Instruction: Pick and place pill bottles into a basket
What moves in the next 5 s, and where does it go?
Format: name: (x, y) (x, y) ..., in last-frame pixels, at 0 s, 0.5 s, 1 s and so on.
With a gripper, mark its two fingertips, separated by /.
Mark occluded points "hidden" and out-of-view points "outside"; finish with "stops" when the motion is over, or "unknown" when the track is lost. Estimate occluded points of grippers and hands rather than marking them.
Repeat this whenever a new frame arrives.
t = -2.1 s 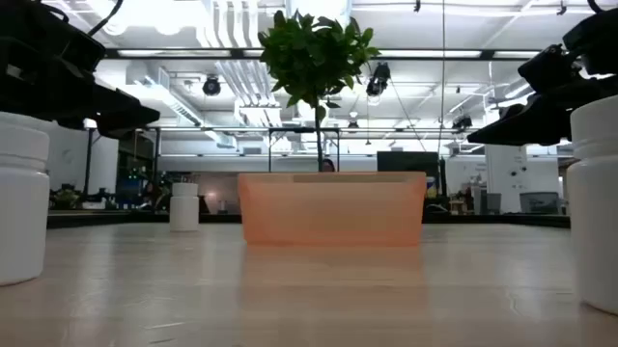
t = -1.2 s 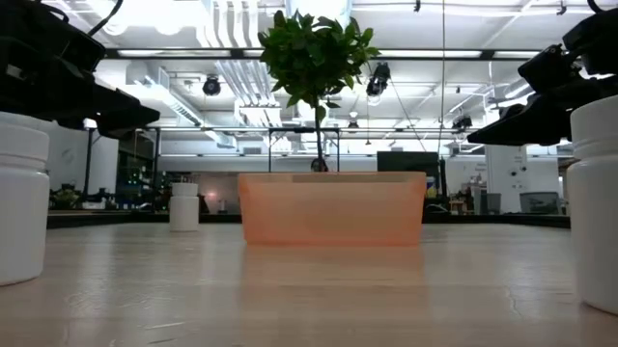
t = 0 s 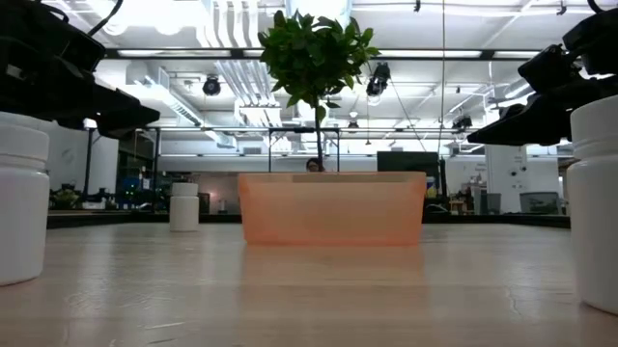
robot's right gripper: (477, 137)/(467, 139) (465, 63)/(459, 90) (489, 9)/(475, 36) outside outside outside outside outside outside outside outside

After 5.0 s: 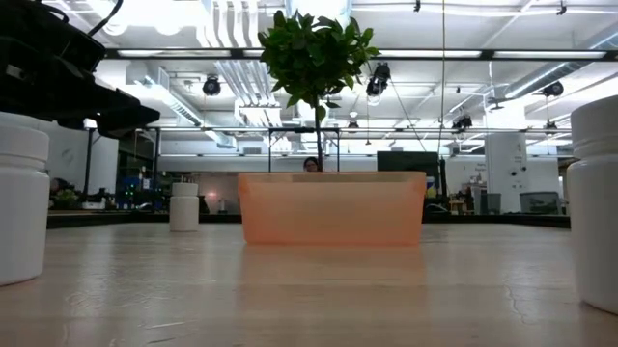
robot's right gripper: outside outside outside outside outside outside outside outside outside outside/(562, 14) (490, 44)/(485, 59)

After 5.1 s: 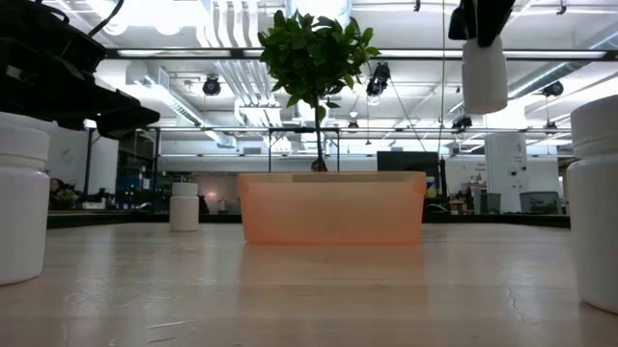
white pill bottle: (485, 76) (418, 92) (351, 108) (378, 118) (388, 147) (392, 173) (392, 185) (396, 205) stops
robot's right gripper: (483, 50)/(477, 64) (449, 76)/(442, 87) (354, 80)/(352, 90) (379, 92)/(375, 101) (387, 122)/(383, 129) (393, 146)/(388, 152) (395, 150)/(389, 156) (396, 148)/(387, 156) (392, 106)/(385, 120) (406, 21)/(399, 47) outside/(454, 15)

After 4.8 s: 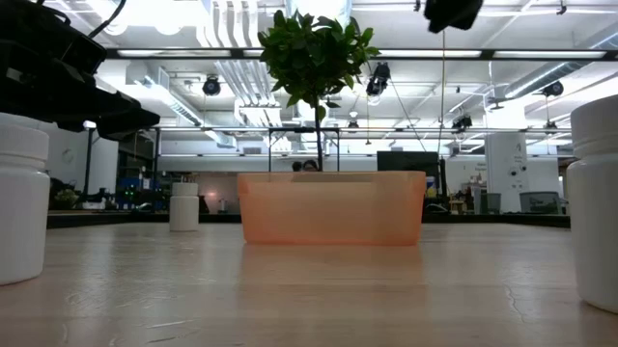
robot's right gripper: outside/(434, 30) outside/(503, 9) outside/(550, 4) (602, 14)/(579, 52) outside/(602, 93) outside/(588, 123) outside/(588, 150) outside/(591, 174) outside/(594, 200) outside/(595, 195) outside/(607, 186)

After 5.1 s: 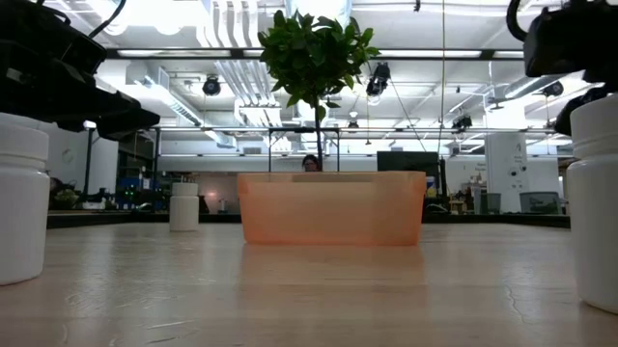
white pill bottle: hidden (531, 146) (431, 119) (387, 124) (390, 143) (392, 160) (388, 176) (390, 189) (392, 201) stops
robot's right gripper: outside/(603, 181) (522, 125)/(513, 135) (424, 102)/(424, 110) (377, 106)/(378, 112) (381, 126)/(382, 132) (385, 139)/(386, 144) (379, 160)/(380, 163) (378, 165)/(379, 168) (378, 165)/(379, 169) (378, 165)/(380, 169) (350, 121)/(354, 131)

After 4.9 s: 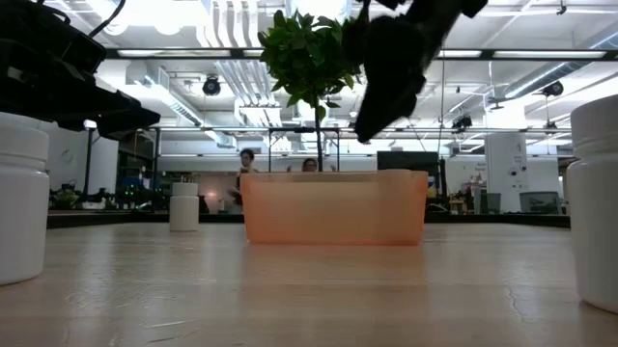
robot's right gripper: (358, 134)/(361, 142) (331, 81)/(336, 97) (339, 45)/(346, 73) outside/(329, 12) outside outside outside outside/(524, 35) outside/(546, 128) outside/(556, 150) outside/(550, 142)

